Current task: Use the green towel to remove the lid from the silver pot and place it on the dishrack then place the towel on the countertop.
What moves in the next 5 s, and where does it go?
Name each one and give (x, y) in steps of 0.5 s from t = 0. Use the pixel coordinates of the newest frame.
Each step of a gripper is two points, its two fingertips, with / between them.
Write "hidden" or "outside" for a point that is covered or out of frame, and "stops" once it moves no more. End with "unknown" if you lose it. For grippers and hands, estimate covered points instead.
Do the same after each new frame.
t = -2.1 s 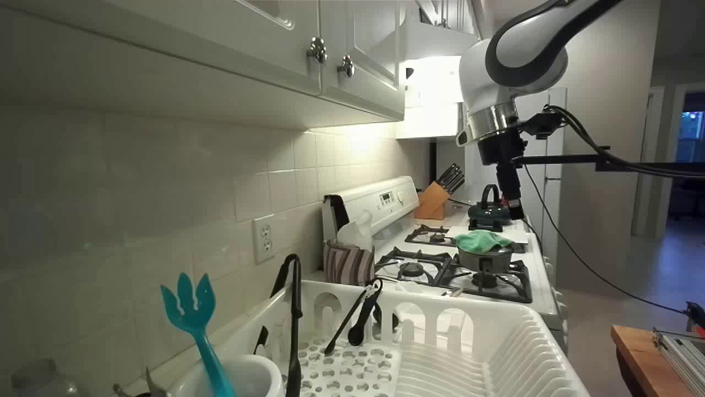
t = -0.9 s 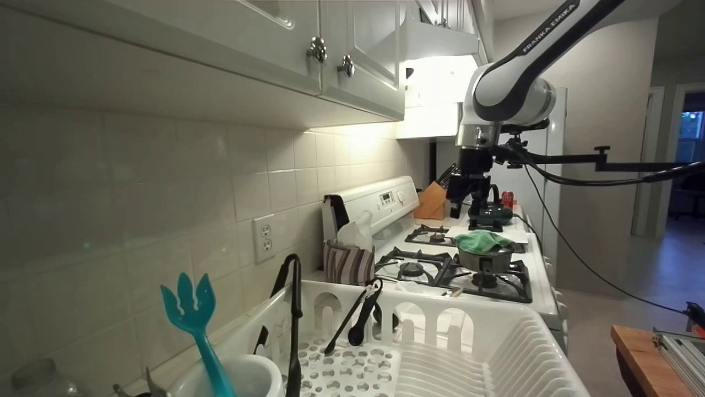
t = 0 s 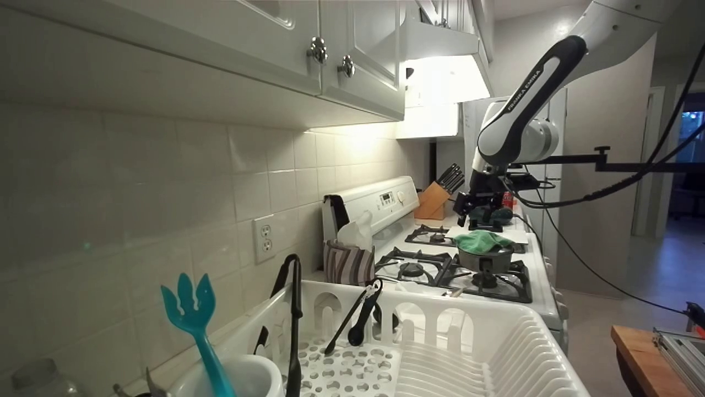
green towel: (481, 240) (481, 240) (481, 240) (479, 241) (478, 240) (471, 235) (461, 229) (440, 219) (427, 222) (426, 237) (437, 256)
silver lid with black knob: (485, 247) (485, 247) (485, 247) (483, 248) (480, 247) (472, 242) (461, 236) (440, 227) (426, 231) (424, 248) (434, 271)
gripper: (485, 222)/(462, 225) (493, 224)/(471, 230) (492, 230)/(470, 236) (487, 236)/(474, 240) (481, 235)/(475, 237) (473, 229)/(467, 231) (464, 224)/(458, 226) (442, 213)/(436, 214) (425, 219)/(420, 220) (418, 231)/(417, 233) (427, 255)/(430, 259)

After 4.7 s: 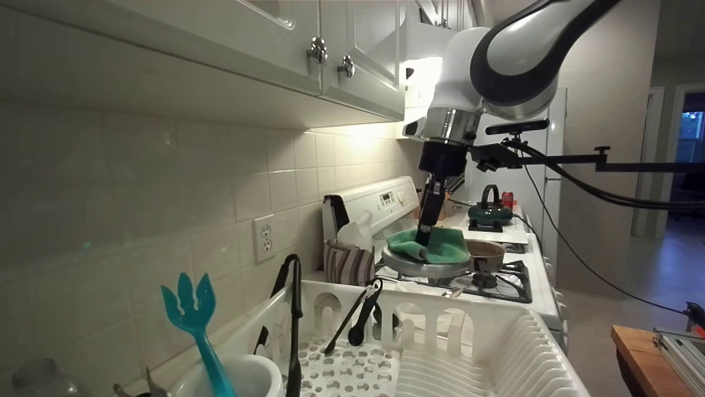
green towel: (430, 245) (444, 266) (456, 283) (459, 286) (466, 302) (458, 317) (442, 332) (434, 351) (434, 367) stops
silver lid with black knob: (426, 258) (442, 282) (453, 299) (456, 304) (463, 321) (455, 336) (437, 350) (430, 367) (431, 379) stops
gripper: (421, 241)/(421, 244) (434, 266)/(439, 271) (443, 275)/(450, 281) (443, 273)/(451, 280) (453, 288)/(463, 295) (439, 304)/(447, 312) (424, 318)/(429, 326) (420, 330)/(425, 340) (414, 330)/(422, 348) (412, 322)/(422, 346) (415, 334)/(417, 341)

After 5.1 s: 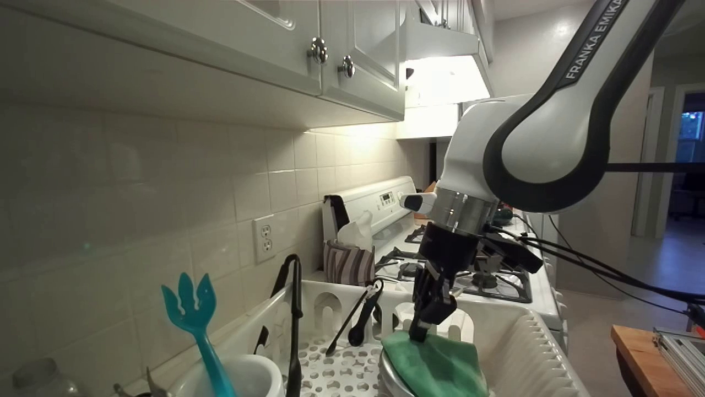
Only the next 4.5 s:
green towel: (436, 367) (436, 367) (442, 352) (430, 310) (440, 285) (449, 259) (456, 265) (452, 314) stops
gripper: (416, 337)/(416, 339) (417, 336)/(417, 336) (428, 311)/(428, 312) (425, 264)/(425, 264) (421, 220)/(421, 220) (433, 211)/(432, 211) (451, 223)/(450, 224) (470, 228)/(457, 231) (484, 209)/(467, 211) (485, 207)/(479, 207)

